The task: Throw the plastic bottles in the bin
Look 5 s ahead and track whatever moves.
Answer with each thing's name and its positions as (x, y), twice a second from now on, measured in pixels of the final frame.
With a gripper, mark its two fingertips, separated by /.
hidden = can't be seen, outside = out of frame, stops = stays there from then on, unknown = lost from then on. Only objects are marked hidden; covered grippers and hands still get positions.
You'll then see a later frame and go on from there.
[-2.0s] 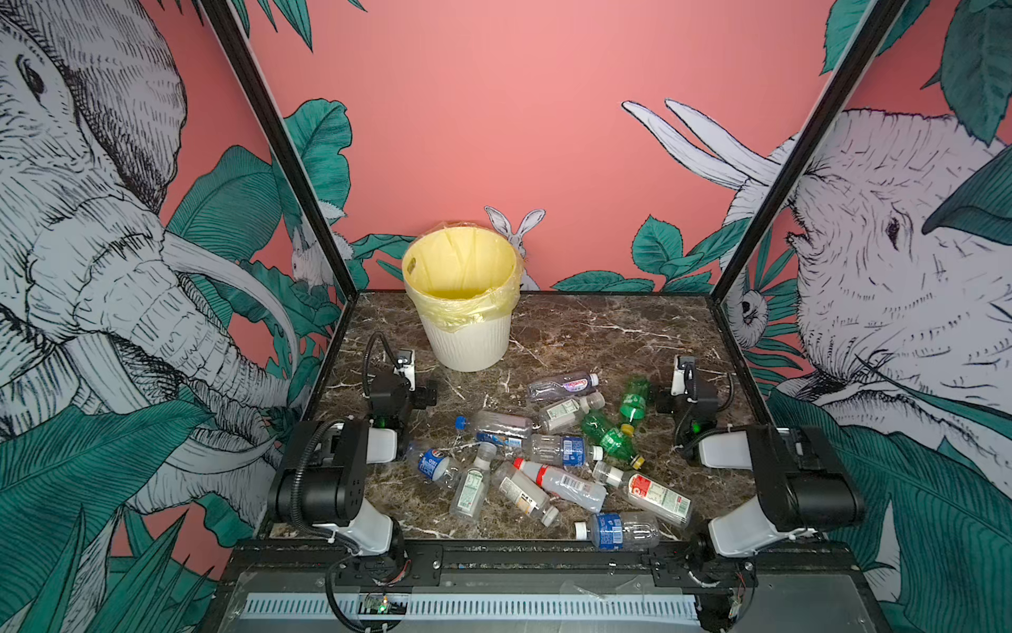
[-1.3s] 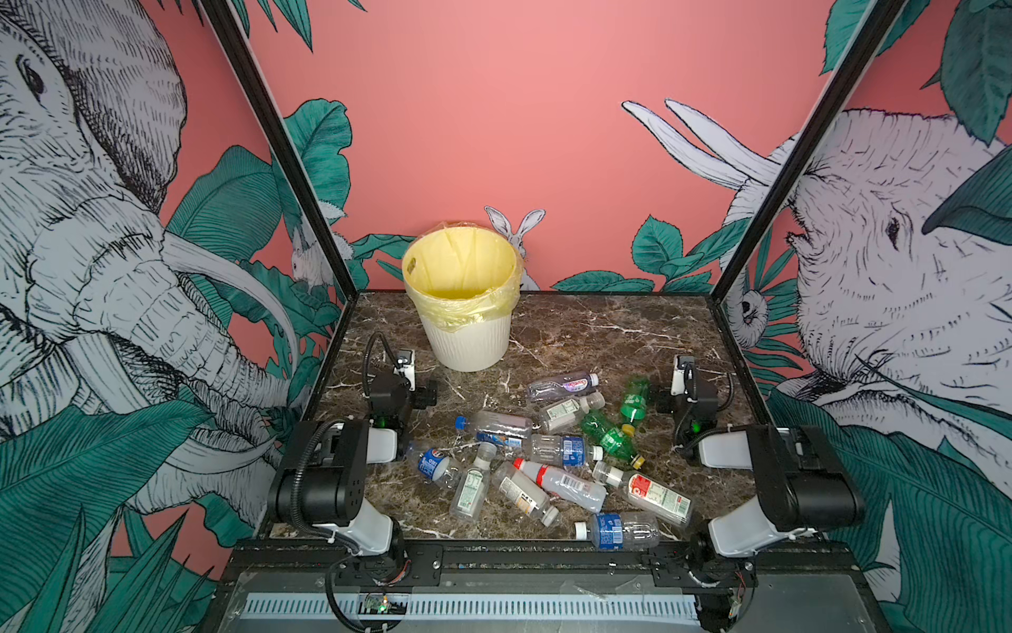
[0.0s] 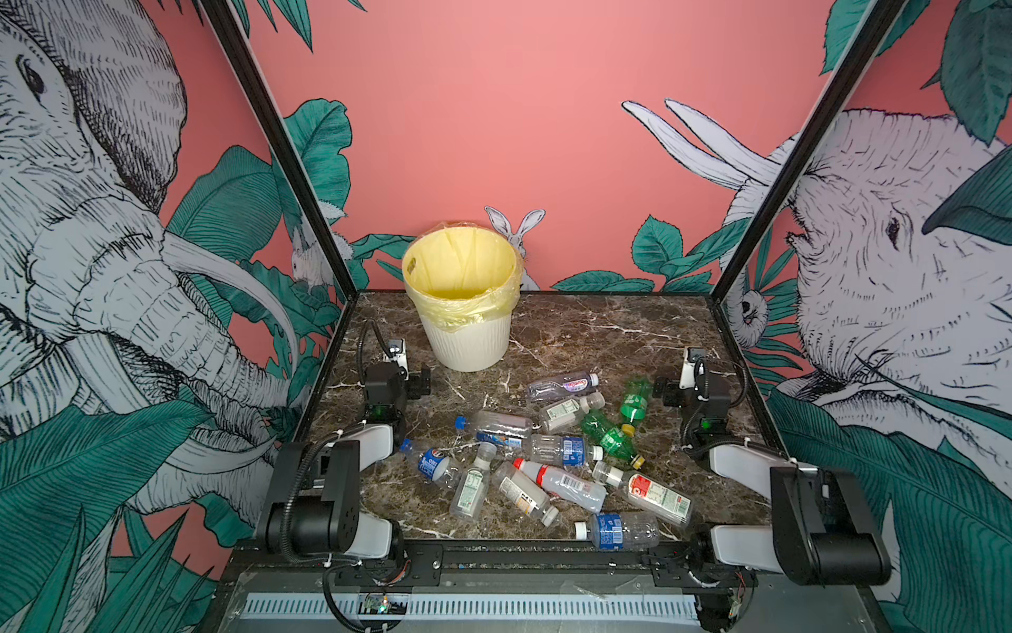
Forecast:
green bottle with yellow cap: (632, 405) (632, 405) (632, 405) (632, 405) (632, 407) (632, 408) (632, 407) (632, 396) (624, 375) (609, 351) (594, 328)
robot's left gripper: (381, 364)/(419, 364) (359, 366)/(399, 353) (368, 385)/(405, 365) (379, 399)/(416, 380) stops
robot's right gripper: (659, 369)/(698, 371) (661, 353)/(698, 362) (644, 369)/(679, 385) (628, 391)/(661, 408) (624, 395)/(654, 411) (621, 397)/(645, 411) (623, 397)/(640, 407) (622, 389)/(637, 399) (620, 368)/(634, 377) (606, 345)/(618, 352) (586, 322)/(596, 327)

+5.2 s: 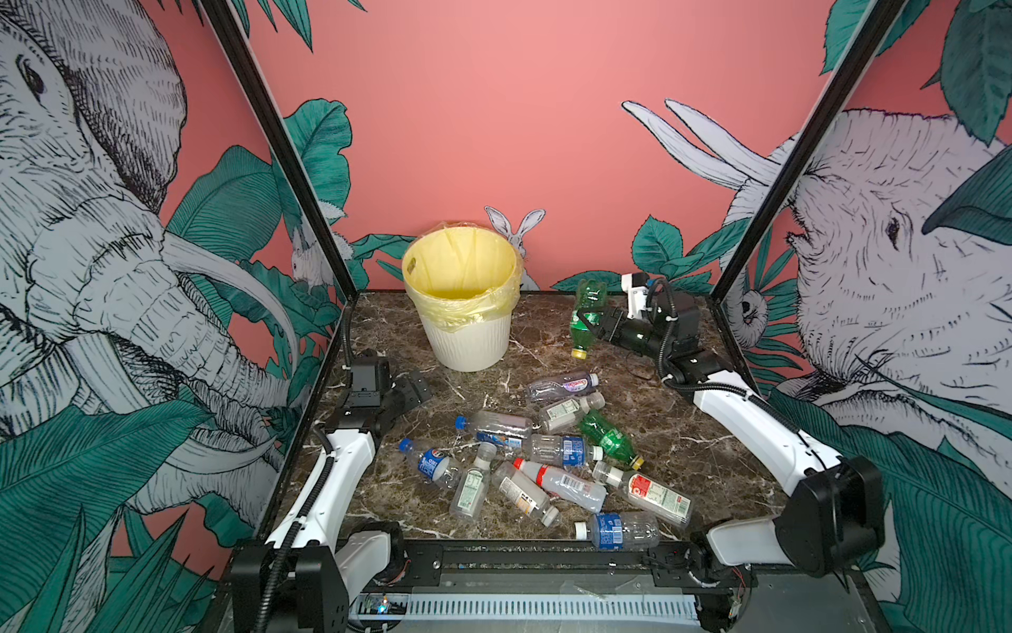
green bottle with yellow cap: (587, 316) (573, 309) (562, 307) (509, 262) (454, 290) hidden hidden hidden hidden hidden hidden
robot's left gripper: (388, 401)/(422, 380) (389, 400)/(422, 380) (389, 401)/(422, 380) (391, 404)/(424, 383) (391, 405)/(424, 383) (387, 423)/(420, 397) (390, 446)/(425, 416) (394, 474)/(427, 442) (408, 467)/(439, 437) (413, 470)/(444, 442) (411, 474)/(439, 450)
robot's right gripper: (577, 314)/(587, 318) (561, 303)/(566, 307) (559, 310)/(564, 313) (508, 242)/(518, 243) (484, 246)/(511, 254) (543, 276)/(573, 277) (564, 315)/(597, 318) (574, 346)/(609, 353) (591, 360)/(627, 369) (604, 376)/(641, 387) (608, 382)/(643, 396)

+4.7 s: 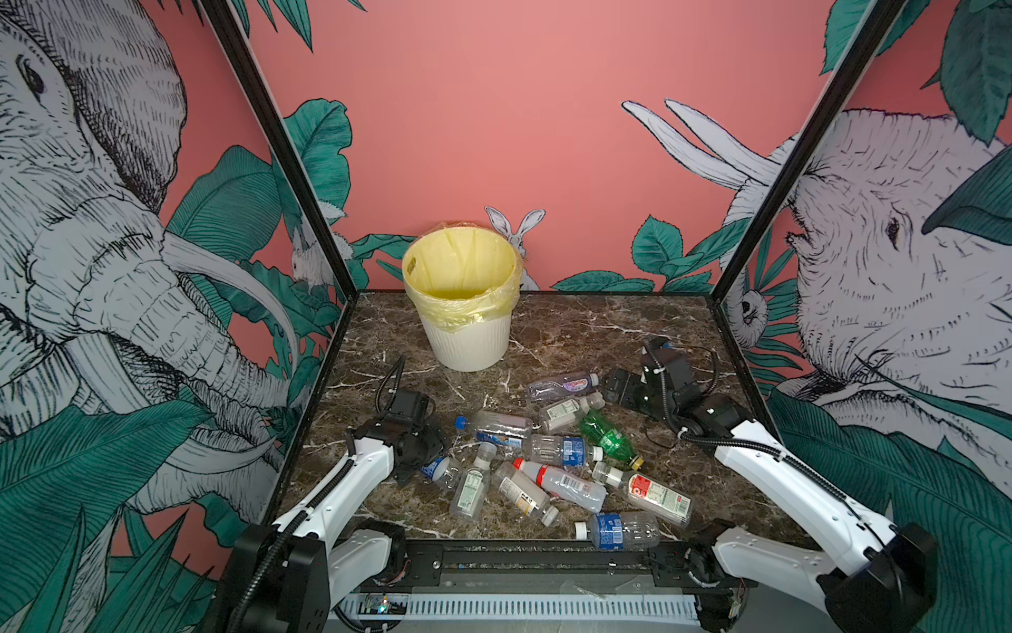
clear bottle with blue label and cap: (432, 464) (430, 467) (430, 467) (429, 458) (433, 436) (435, 409) (422, 369) (416, 346) (418, 344) (413, 323) (416, 237)
robot's left gripper: (413, 470)/(443, 445) (411, 476)/(437, 452) (413, 472)/(434, 453) (415, 459)/(435, 443) (422, 431)/(442, 417) (423, 405)/(443, 394) (409, 367)/(428, 354) (407, 340)/(425, 328) (409, 349)/(427, 339) (404, 320)/(422, 309) (402, 217)/(431, 193)
robot's right gripper: (604, 379)/(640, 392) (610, 384)/(645, 399) (610, 391)/(644, 406) (611, 395)/(645, 410) (615, 402)/(649, 419) stops

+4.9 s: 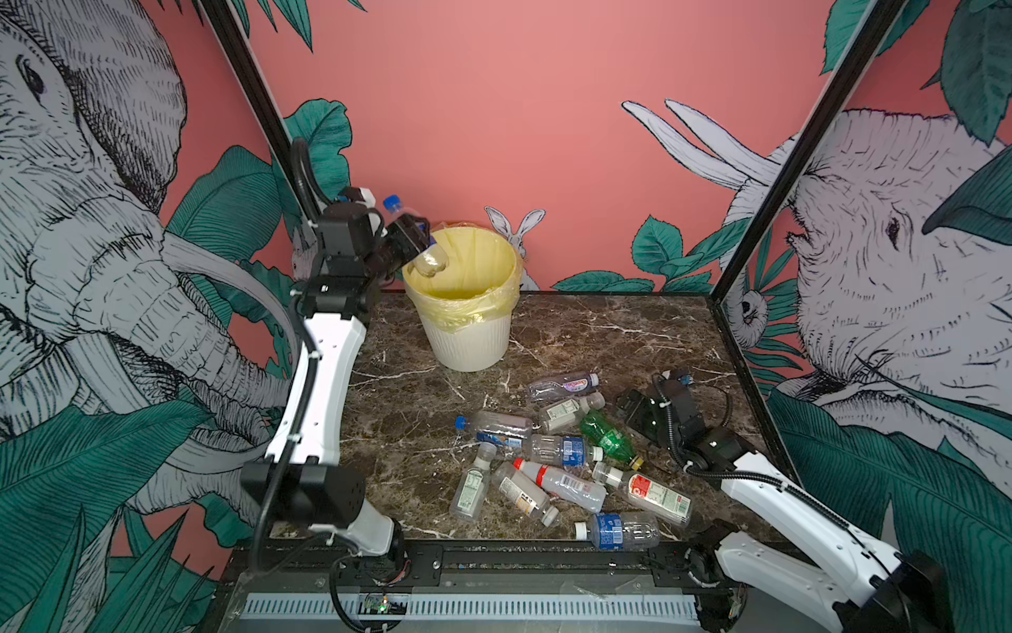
robot's left gripper: (403, 237)/(425, 221) (410, 213)/(439, 188) (410, 239)/(440, 216) (429, 280)/(461, 262) (446, 332)/(479, 318) (465, 376)/(498, 368) (458, 402)/(492, 396) (453, 418)/(488, 410) (451, 432)/(486, 422) (445, 443)/(480, 432) (443, 450)/(478, 439)
robot's right gripper: (616, 397)/(648, 418) (617, 398)/(650, 418) (626, 402)/(660, 425) (650, 416)/(683, 448) (664, 440)/(692, 481) (661, 453)/(687, 497) (642, 463)/(674, 503) (635, 470)/(665, 508) (636, 472)/(663, 510) (642, 463)/(658, 494) (645, 458)/(656, 481)

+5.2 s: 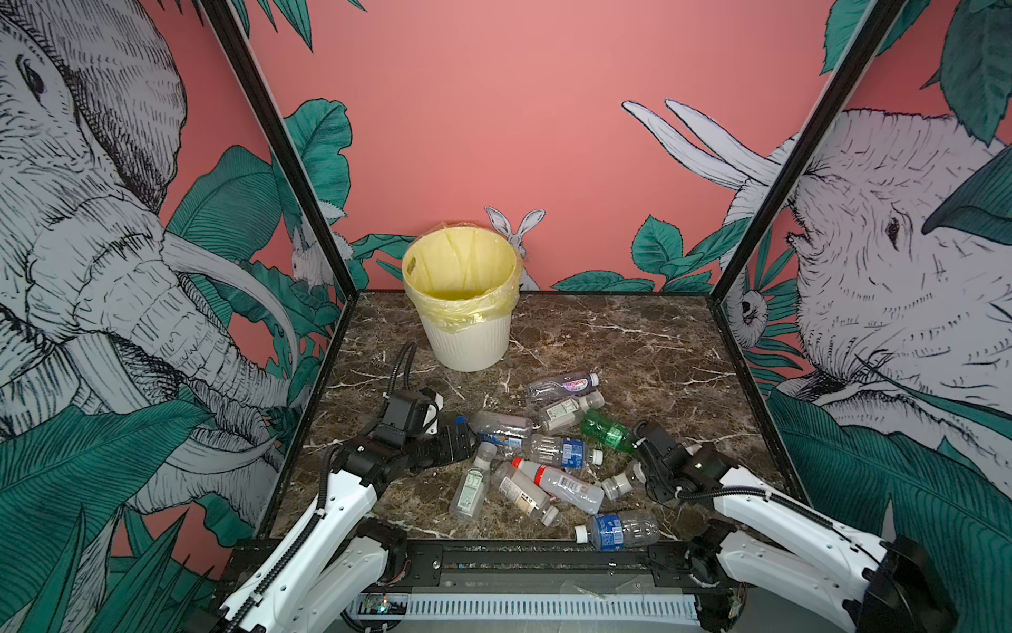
clear bottle with red and white label: (653, 472) (659, 459) (662, 435) (639, 415) (603, 393) (572, 370) (543, 339) (527, 310) (524, 275) (493, 277) hidden
robot's right gripper: (647, 454)/(657, 477) (654, 444)/(661, 465) (664, 418)/(674, 437) (630, 395)/(644, 410) (592, 378)/(606, 390) (559, 359)/(572, 367) (526, 325)/(537, 333) (517, 313)/(528, 319) (537, 313)/(547, 317) (462, 206)/(490, 217) (499, 230)/(531, 237)

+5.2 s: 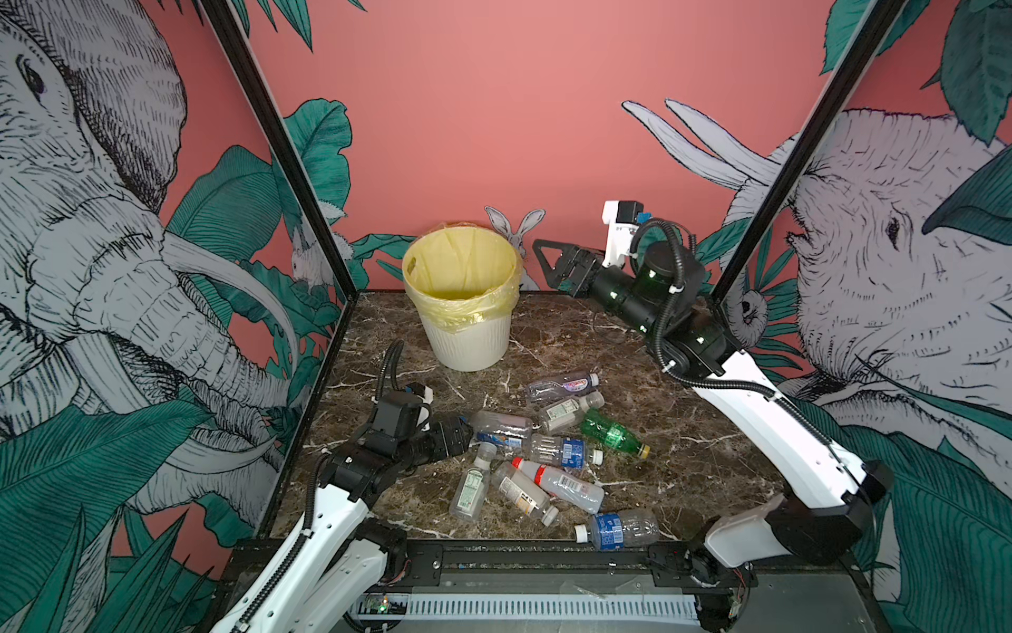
robot's left gripper: (435, 442)/(471, 430) (444, 436)/(479, 430) (446, 442)/(481, 437) (451, 456)/(486, 454) (448, 470)/(487, 472) (445, 486)/(484, 488) (446, 488)/(485, 494) (454, 485)/(486, 489) (457, 486)/(480, 489) (458, 483)/(479, 484) (460, 476)/(482, 476)
robot's right gripper: (533, 246)/(563, 251) (574, 336)/(608, 343) (588, 380)/(623, 386) (595, 401)/(630, 406) (598, 402)/(633, 409) (598, 405)/(633, 413) (598, 406)/(633, 415) (600, 408)/(635, 417) stops

